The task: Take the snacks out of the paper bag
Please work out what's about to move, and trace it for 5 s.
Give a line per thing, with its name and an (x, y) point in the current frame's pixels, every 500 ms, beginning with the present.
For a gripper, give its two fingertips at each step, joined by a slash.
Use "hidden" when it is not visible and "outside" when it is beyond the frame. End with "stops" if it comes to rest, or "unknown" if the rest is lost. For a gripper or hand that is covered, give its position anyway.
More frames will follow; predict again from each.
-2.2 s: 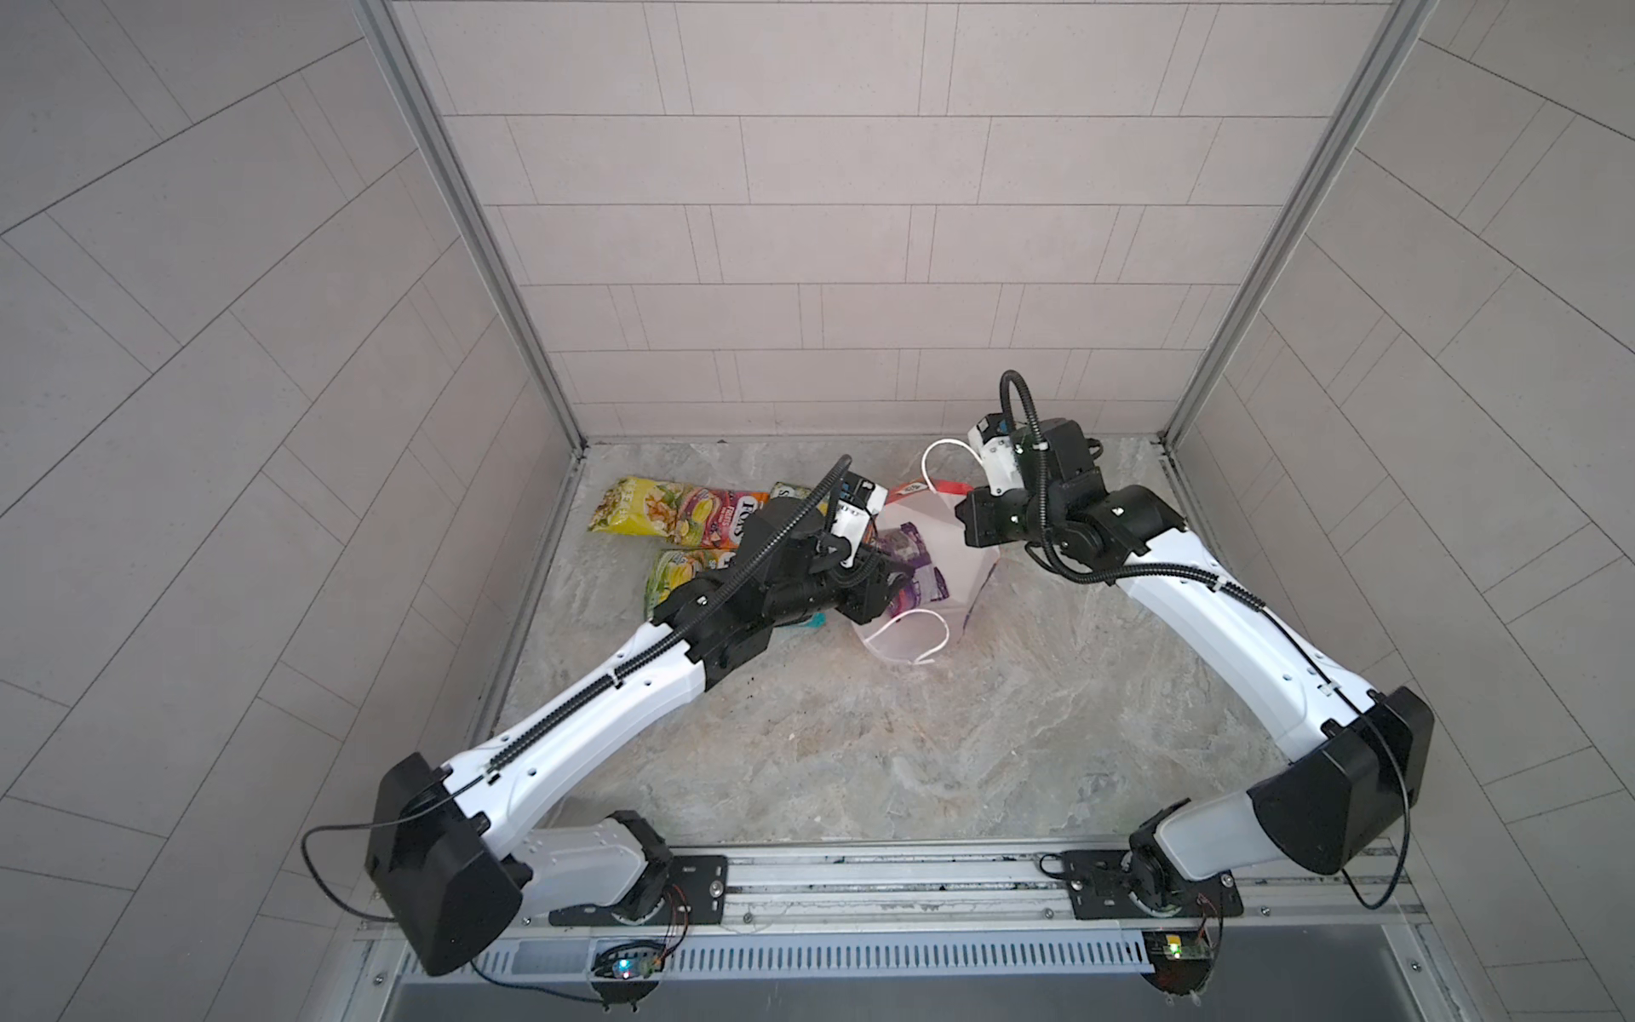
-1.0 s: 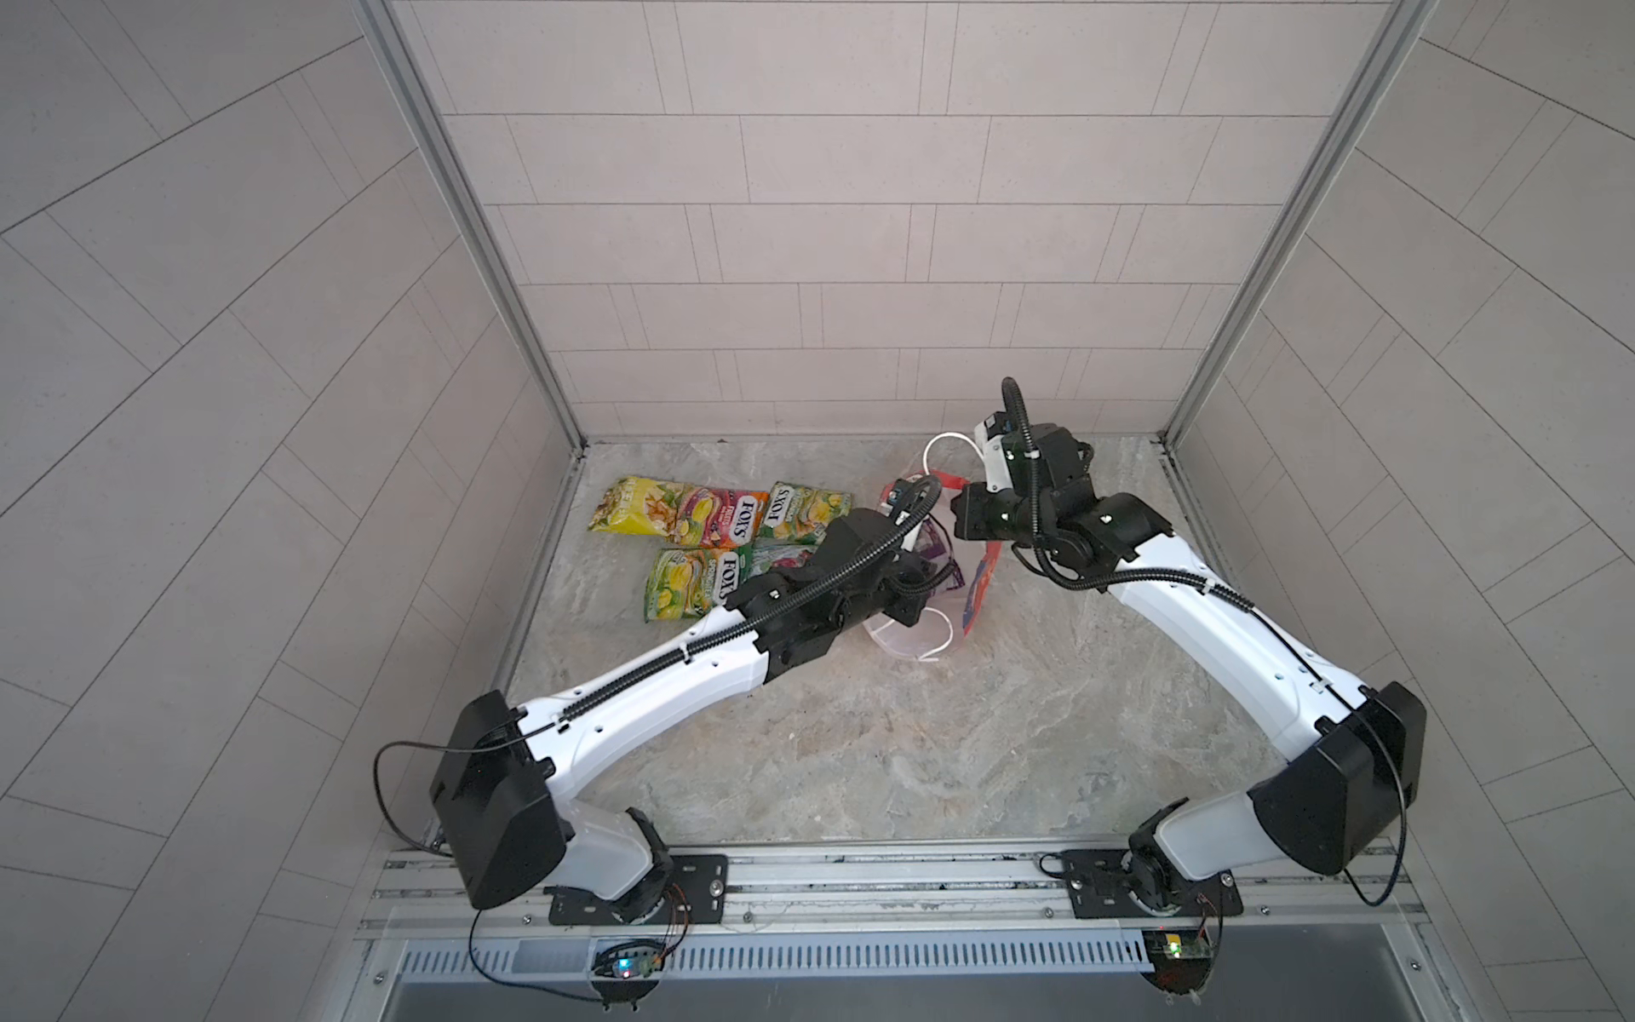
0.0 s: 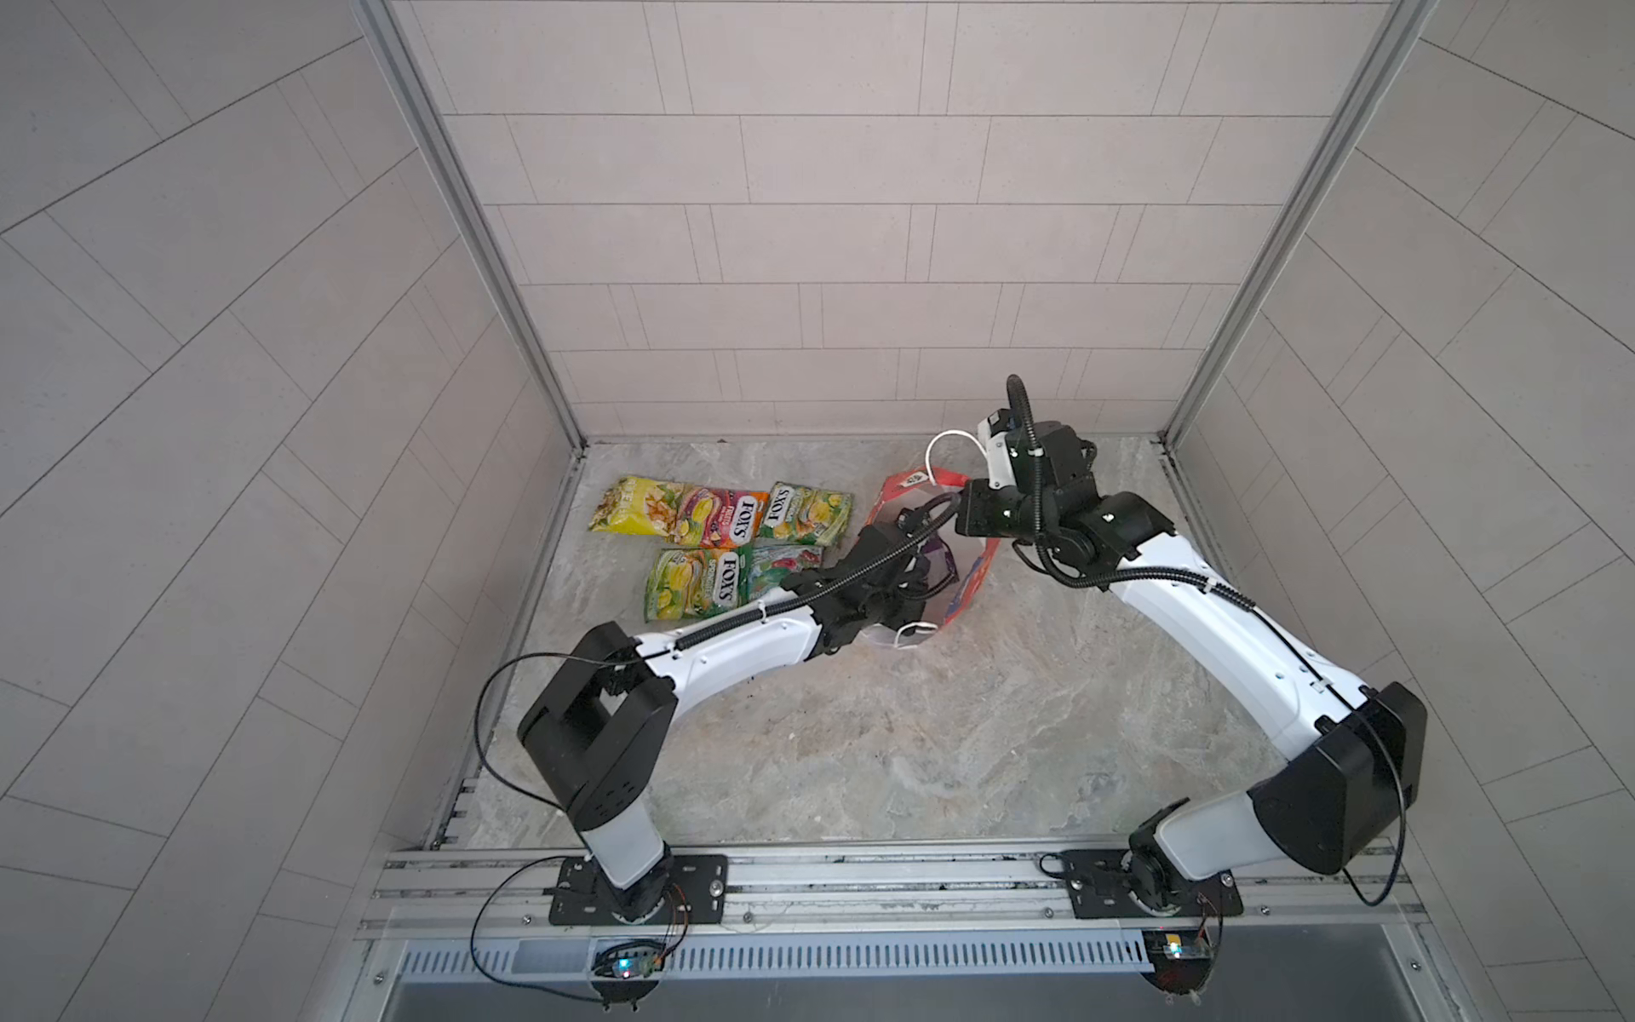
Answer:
red paper bag: (930, 549) (920, 544) (911, 546) (907, 547) (904, 545) (888, 534) (886, 529) (900, 522) (918, 512) (935, 503) (940, 503)
purple snack packet: (925, 560) (915, 554) (910, 559) (908, 560) (907, 558) (897, 555) (900, 548) (873, 528) (838, 504) (802, 480) (728, 652)
left gripper: (930, 560)/(940, 585) (917, 552)/(927, 577) (919, 550)/(929, 571) (918, 549)/(927, 567) (914, 549)/(921, 563) (900, 553)/(907, 564) (899, 552)/(906, 563) (867, 534)/(875, 544) (827, 511)/(835, 521) (787, 488)/(794, 498) (725, 662)/(731, 669)
right gripper: (955, 496)/(961, 503) (948, 496)/(953, 503) (939, 502)/(944, 510) (938, 501)/(943, 508) (938, 498)/(943, 506) (940, 496)/(945, 504) (944, 500)/(949, 507) (960, 500)/(965, 508) (978, 499)/(983, 507) (996, 498)/(1001, 506) (999, 498)/(1004, 506)

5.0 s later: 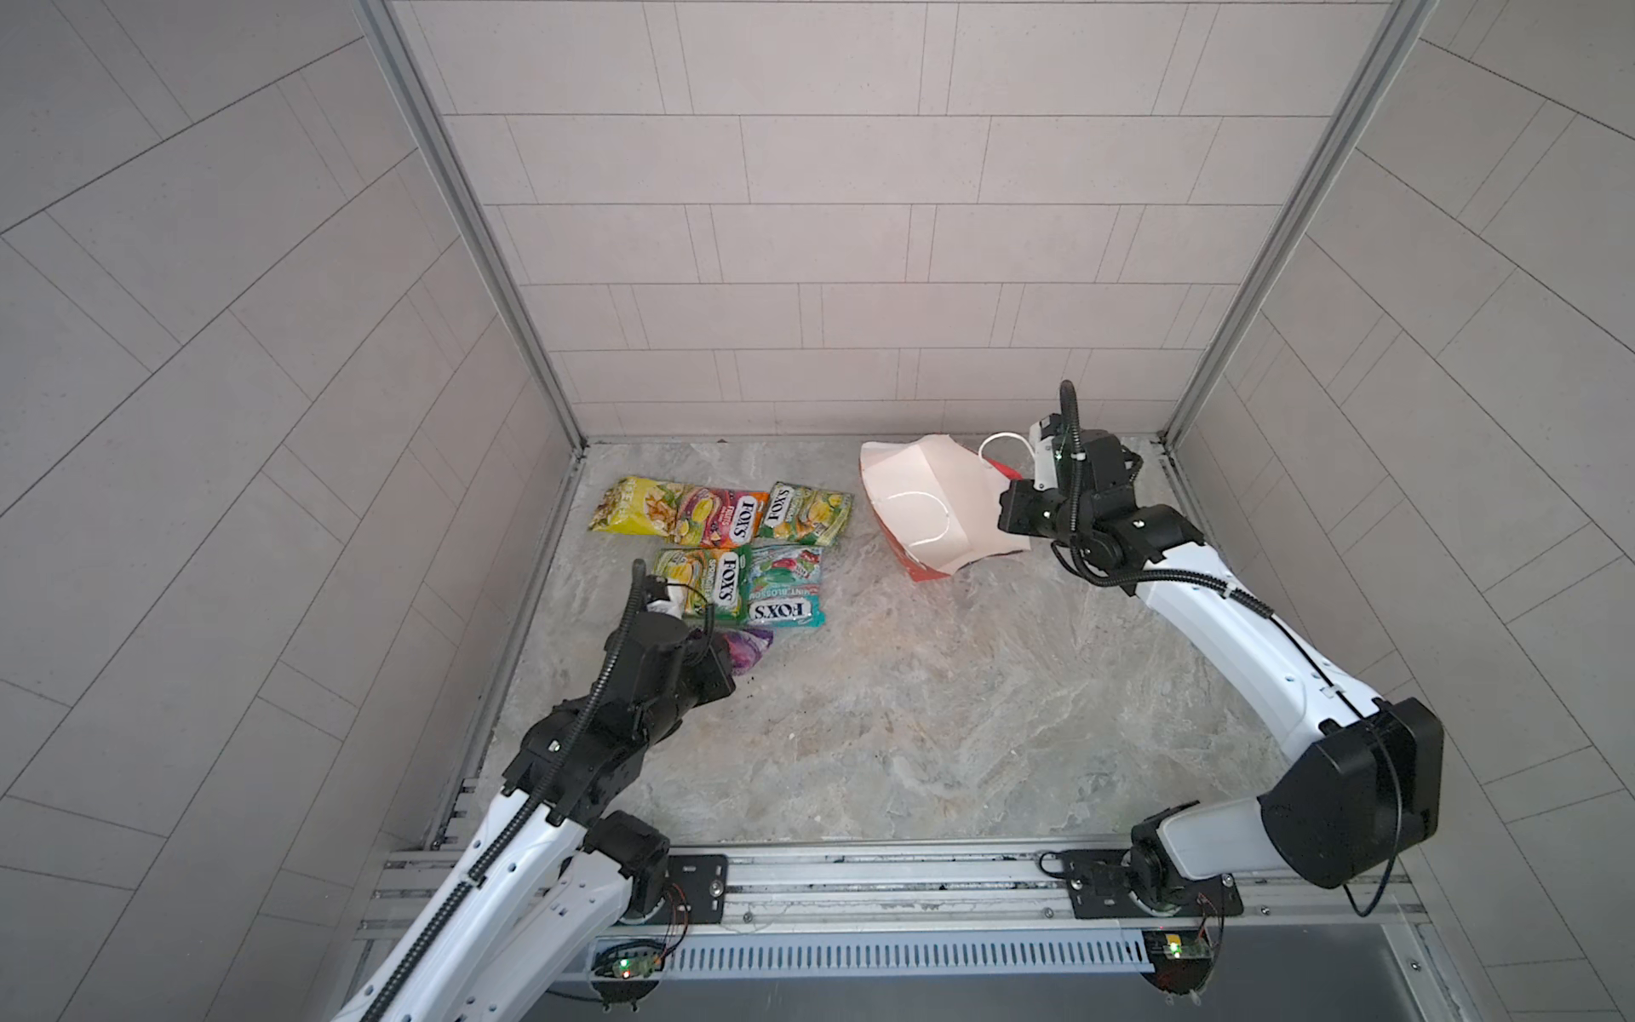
purple snack packet: (728, 652) (749, 675) (757, 678) (767, 681) stops
left gripper: (725, 662)/(731, 669) (746, 675)/(751, 682) (756, 670)/(761, 678) (767, 665)/(772, 673) (769, 677)/(774, 687) (774, 649)/(779, 667) (749, 672)/(756, 690) (756, 665)/(761, 690) (755, 624)/(759, 657) (761, 613)/(763, 648) (762, 593)/(762, 630)
right gripper: (999, 498)/(1004, 506) (999, 498)/(1004, 506) (999, 498)/(1004, 506) (999, 498)/(1004, 506) (999, 498)/(1004, 506) (996, 496)/(1001, 503) (991, 498)/(996, 506) (996, 488)/(1001, 496) (994, 499)/(999, 507) (981, 502)/(986, 510) (970, 477)/(984, 497)

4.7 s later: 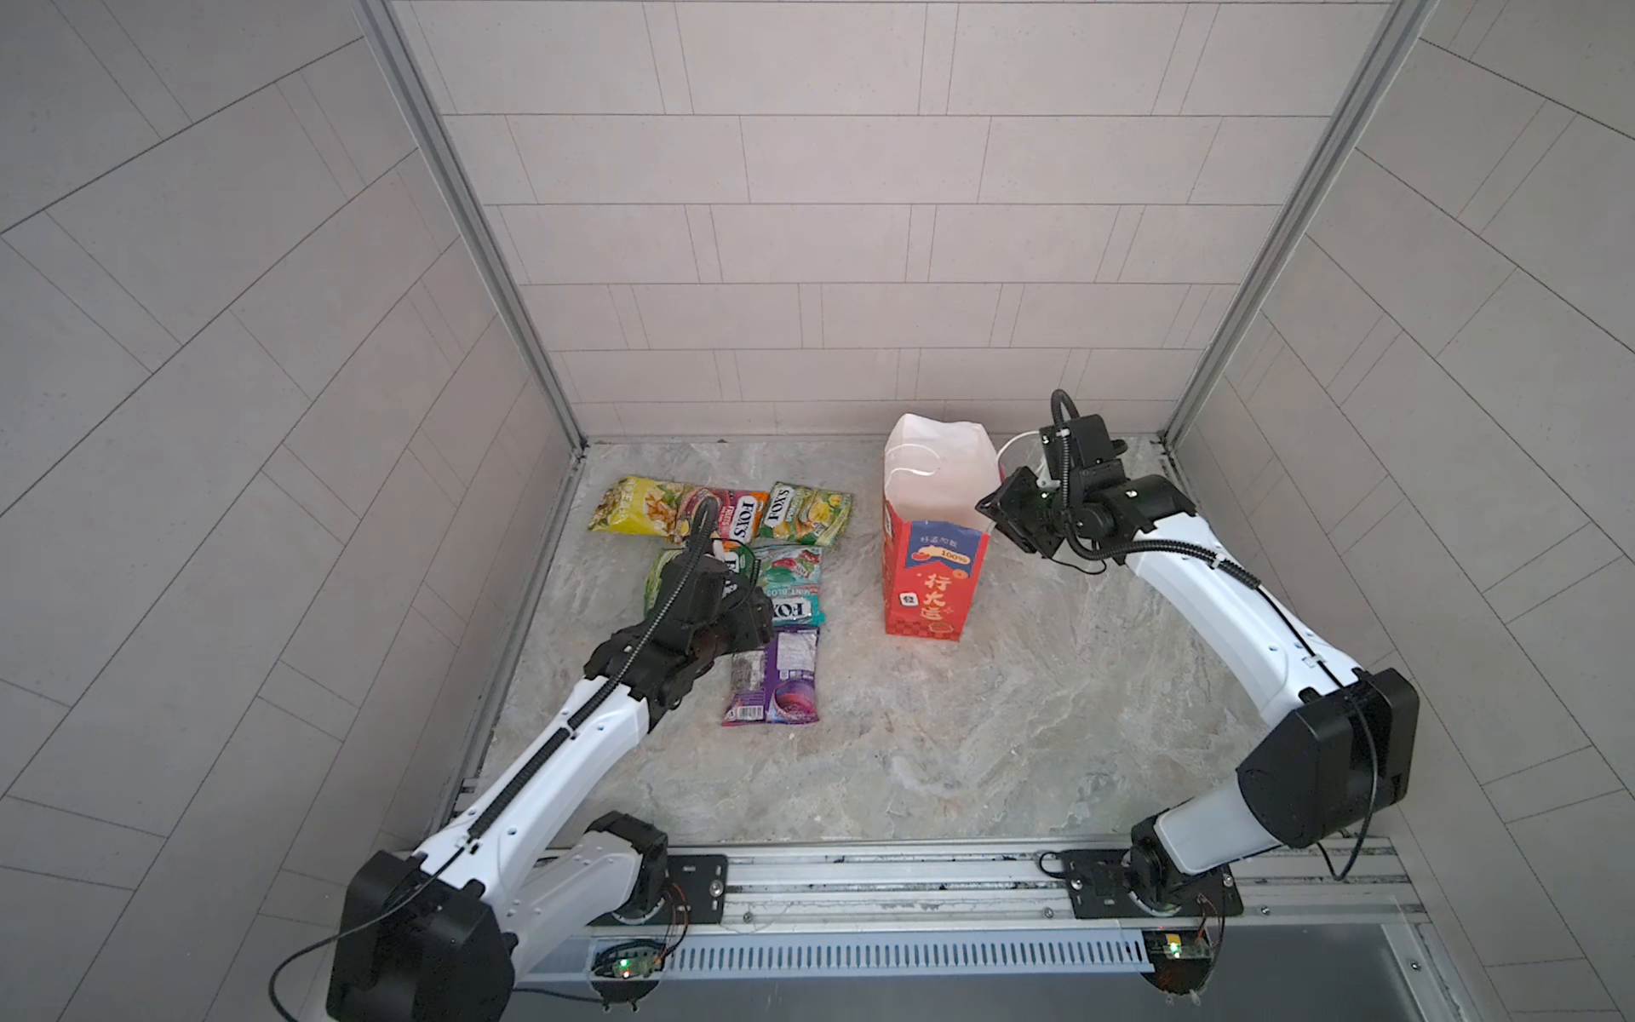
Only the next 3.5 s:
left gripper: (764, 608)/(764, 644) (761, 583)/(761, 621) (723, 511)/(733, 544) (577, 585)/(611, 580) (595, 601)/(628, 596) (609, 600)/(642, 595) (613, 585)/(646, 580) (613, 585)/(646, 580)
right gripper: (976, 503)/(981, 511) (966, 460)/(986, 488) (1050, 480)/(1042, 542) (1076, 539)/(1060, 588) (1068, 547)/(1054, 594) (1063, 550)/(1050, 596) (1064, 552)/(1053, 599) (1068, 562)/(1058, 611)

